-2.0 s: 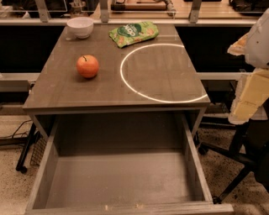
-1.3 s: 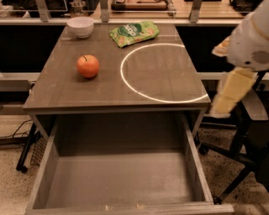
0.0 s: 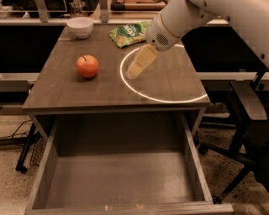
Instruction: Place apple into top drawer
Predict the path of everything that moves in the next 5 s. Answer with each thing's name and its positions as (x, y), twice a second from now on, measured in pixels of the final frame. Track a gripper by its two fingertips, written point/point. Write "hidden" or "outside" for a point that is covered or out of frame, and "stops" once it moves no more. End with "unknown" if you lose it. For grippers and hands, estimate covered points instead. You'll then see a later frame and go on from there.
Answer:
red apple: (88, 66) (88, 66) (88, 66) (88, 66) (87, 66) (86, 66) (93, 61) (118, 52) (136, 48) (137, 54) (148, 73)
robot gripper with yellow padded fingers: (130, 76)/(145, 37) (116, 78)/(132, 40) (102, 80)/(118, 44) (88, 81)/(104, 48) (78, 81)/(92, 53) (78, 75)/(84, 58) (85, 69)/(91, 52) (108, 60)/(116, 41) (125, 57)/(134, 36) (126, 63)/(135, 43) (138, 84)/(147, 59)

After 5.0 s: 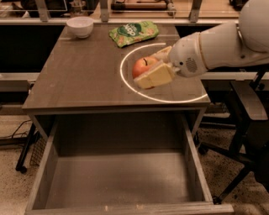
red apple: (148, 73) (170, 97) (190, 129) (177, 142) (163, 154) (146, 160) (136, 161) (127, 163) (123, 163) (125, 164) (132, 163)
robot gripper with yellow padded fingers: (138, 84)/(147, 59) (162, 112)/(168, 83) (183, 145)/(186, 115) (170, 158)/(172, 127) (158, 170)/(158, 139) (140, 175)/(142, 146) (130, 176)/(132, 148) (121, 176)/(123, 150) (116, 177)/(120, 150) (116, 181)/(122, 147) (120, 194)/(129, 139)

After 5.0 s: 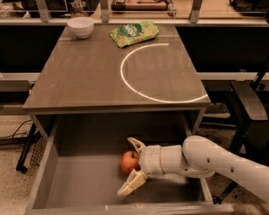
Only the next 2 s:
red apple: (132, 163) (128, 167) stops
robot gripper with yellow padded fingers: (120, 194)/(129, 139) (137, 180)/(148, 126) (160, 166)/(174, 108) (186, 151)/(204, 88) (211, 136)/(235, 68)

